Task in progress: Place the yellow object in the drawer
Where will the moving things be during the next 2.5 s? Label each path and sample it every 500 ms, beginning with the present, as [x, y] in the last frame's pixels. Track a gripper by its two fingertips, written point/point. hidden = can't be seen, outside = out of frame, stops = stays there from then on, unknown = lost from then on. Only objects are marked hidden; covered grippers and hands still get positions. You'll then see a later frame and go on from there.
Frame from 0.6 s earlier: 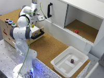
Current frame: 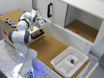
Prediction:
small yellow object: [32, 29] [30, 30] stops
gripper: [33, 27]/[32, 28] [31, 28]/[30, 29] [32, 28]/[29, 29] [33, 25]/[28, 27] stops

